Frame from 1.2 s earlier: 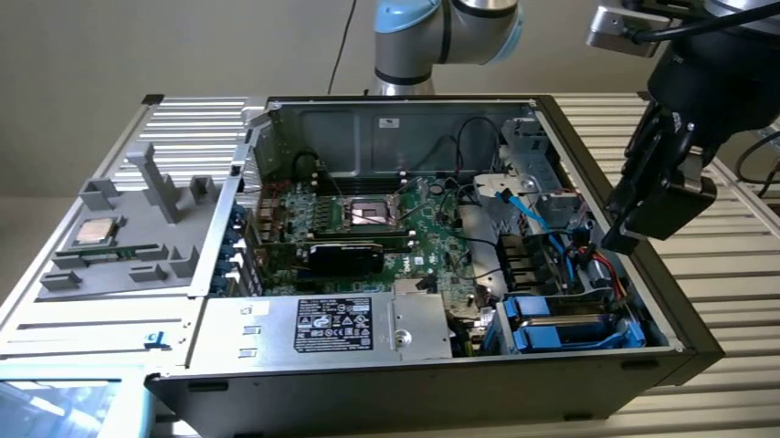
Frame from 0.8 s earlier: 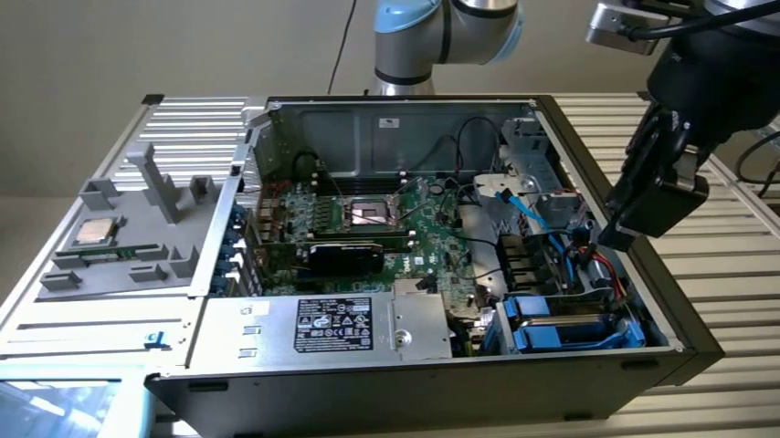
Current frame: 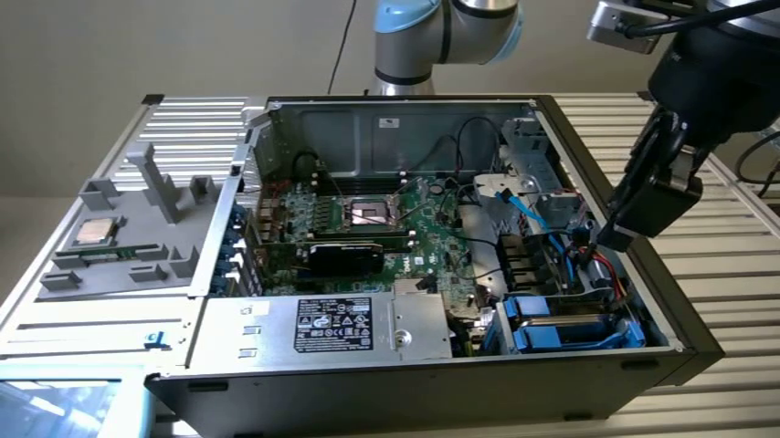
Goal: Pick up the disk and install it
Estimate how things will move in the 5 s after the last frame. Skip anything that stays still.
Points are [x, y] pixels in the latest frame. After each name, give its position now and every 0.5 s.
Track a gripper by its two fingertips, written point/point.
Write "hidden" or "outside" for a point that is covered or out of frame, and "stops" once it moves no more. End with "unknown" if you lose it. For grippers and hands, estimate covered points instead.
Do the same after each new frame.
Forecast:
black two-finger gripper: [604, 246]/[606, 221] [605, 249]/[606, 225] [605, 252]/[606, 229] [606, 255]/[606, 232] [606, 257]/[606, 234] [607, 258]/[606, 236] [602, 258]/[602, 238] [600, 259]/[600, 240] [601, 263]/[600, 243] [601, 266]/[600, 246] [602, 269]/[600, 249]

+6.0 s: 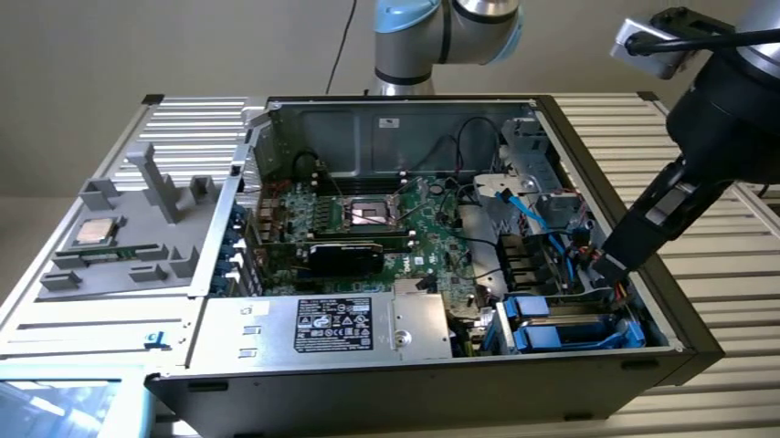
black two-finger gripper: [598, 279]/[597, 258] [595, 280]/[594, 259] [593, 283]/[593, 262] [595, 290]/[594, 265] [596, 292]/[594, 267] [595, 295]/[594, 269] [594, 297]/[595, 270] [594, 299]/[595, 269] [595, 301]/[596, 268] stops

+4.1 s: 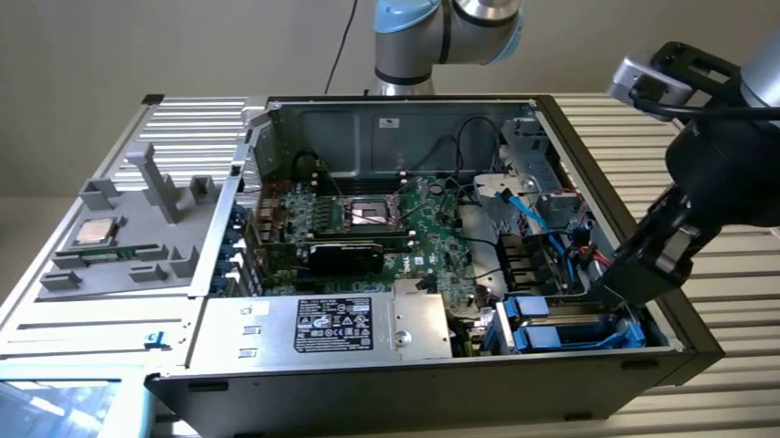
black two-finger gripper: [595, 302]/[596, 268] [597, 303]/[596, 266] [600, 304]/[595, 264] [602, 305]/[595, 263] [604, 308]/[593, 262] [606, 311]/[591, 261] stops

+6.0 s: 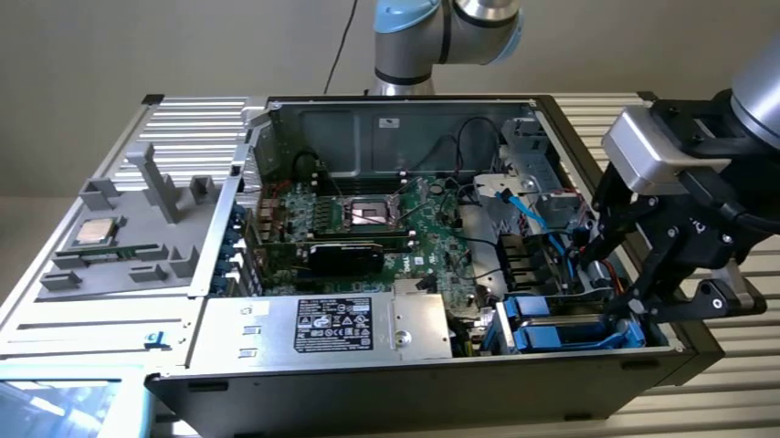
black two-finger gripper: [606, 315]/[580, 264] [606, 319]/[580, 266] [606, 320]/[580, 267] [606, 321]/[579, 268] [607, 324]/[580, 270] [615, 325]/[585, 272] [617, 327]/[587, 273] stops

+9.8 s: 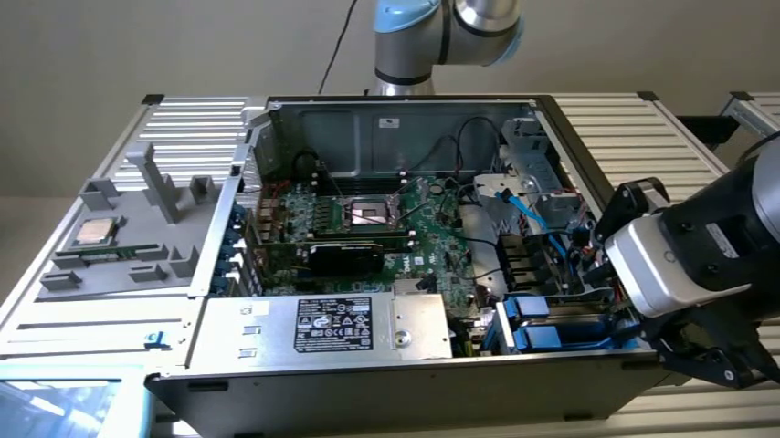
black two-finger gripper: [611, 337]/[584, 279] [607, 338]/[580, 280] [606, 338]/[579, 281] [606, 337]/[579, 281] [606, 330]/[582, 286] [606, 325]/[585, 291] stops

